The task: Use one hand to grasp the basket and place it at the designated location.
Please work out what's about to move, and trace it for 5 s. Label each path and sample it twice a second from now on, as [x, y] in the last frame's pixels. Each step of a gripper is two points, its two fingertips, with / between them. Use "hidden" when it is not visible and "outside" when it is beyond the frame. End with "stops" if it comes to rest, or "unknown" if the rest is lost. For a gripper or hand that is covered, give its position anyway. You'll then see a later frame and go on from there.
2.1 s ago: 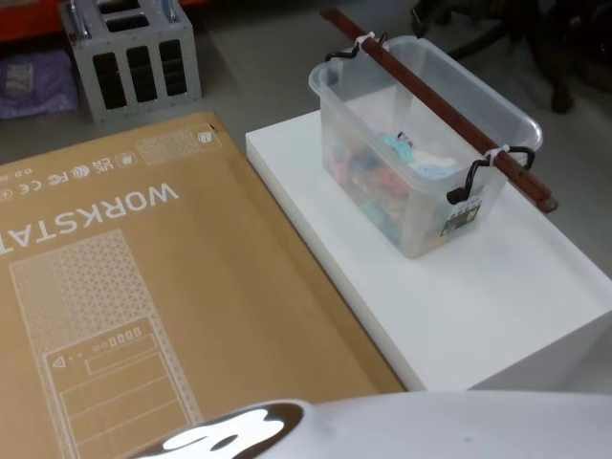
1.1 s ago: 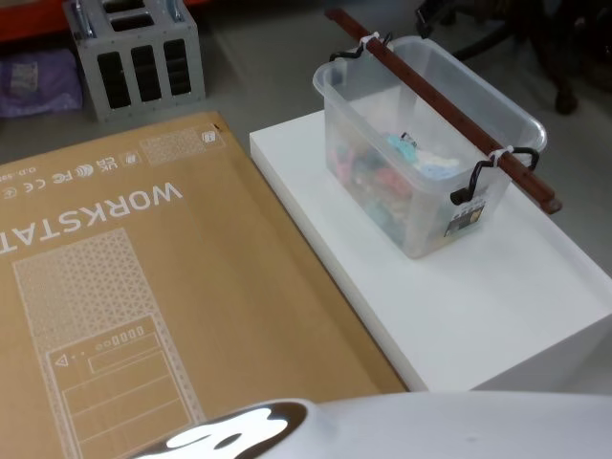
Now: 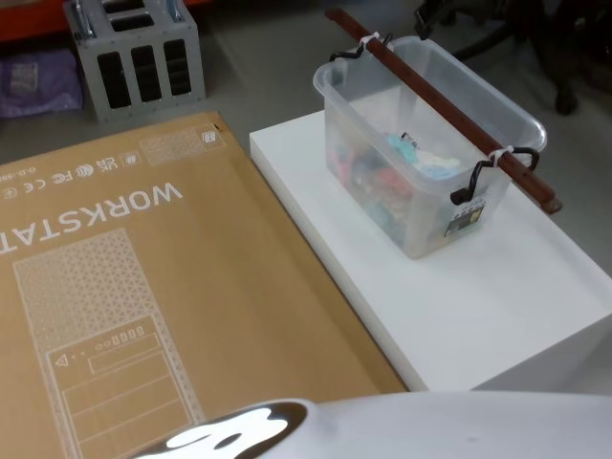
clear plastic basket with brown handle bar: [426, 142] [426, 142] [426, 142] [426, 142] [426, 142] [427, 141] [427, 141] [429, 123] [431, 105] [423, 80] [381, 68]
black two-finger gripper: [423, 36]/[478, 20] [417, 55]/[470, 39] [409, 83]/[461, 65] [405, 110]/[455, 92] [409, 119]/[449, 103] [417, 118]/[444, 106] [426, 117]/[439, 109] [429, 95]/[443, 88] [432, 74]/[447, 66] [426, 44]/[441, 35] [386, 26]/[399, 16]

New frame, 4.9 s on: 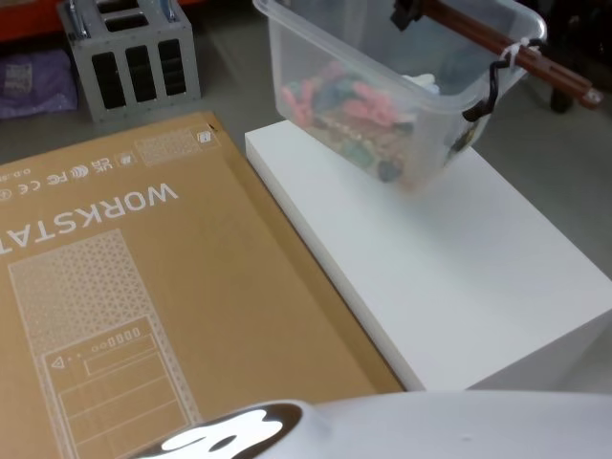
clear plastic basket with brown handle bar: [395, 66] [323, 77] [251, 124] [215, 180] [179, 235] [152, 278] [145, 298] [146, 315] [154, 325] [160, 334] [161, 331]
black two-finger gripper: [400, 25]/[413, 15] [333, 32]/[342, 20] [268, 95]/[273, 80] [234, 154]/[235, 140] [200, 214]/[197, 199] [173, 258]/[168, 242] [165, 277]/[160, 261] [170, 297]/[164, 278] [183, 312]/[175, 285] [195, 322]/[181, 279] [190, 305]/[167, 243]

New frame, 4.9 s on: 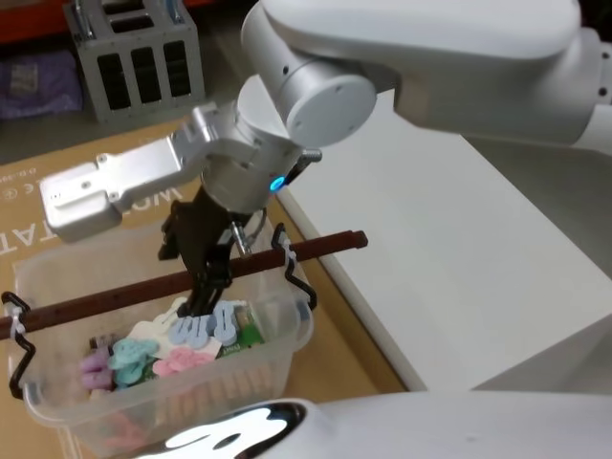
clear plastic basket with brown handle bar: [161, 331] [161, 331] [161, 331] [161, 331] [161, 331] [161, 331] [161, 331] [161, 331] [158, 321] [165, 289] [189, 216]
black two-finger gripper: [191, 314]/[168, 255] [185, 272]/[162, 195] [185, 240]/[165, 161] [178, 253]/[160, 177] [182, 286]/[157, 213] [180, 317]/[158, 248] [184, 325]/[163, 259] [179, 315]/[163, 264] [175, 295]/[170, 277] [173, 271]/[170, 253] [200, 191]/[202, 175]

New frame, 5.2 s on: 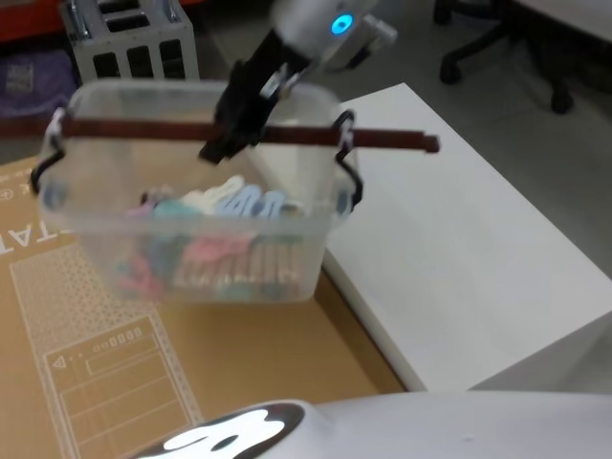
clear plastic basket with brown handle bar: [198, 187] [281, 102] [359, 61] [424, 51] [453, 69] [447, 116] [443, 145] [440, 149] [438, 151] stops
black two-finger gripper: [210, 159]/[214, 143] [292, 56]/[299, 43] [355, 11]/[365, 0] outside [442, 17]/[458, 10] [438, 68]/[454, 61] [433, 104]/[449, 97] [435, 121]/[452, 111] [440, 109]/[468, 97] [447, 78]/[493, 65] [458, 38]/[512, 23]

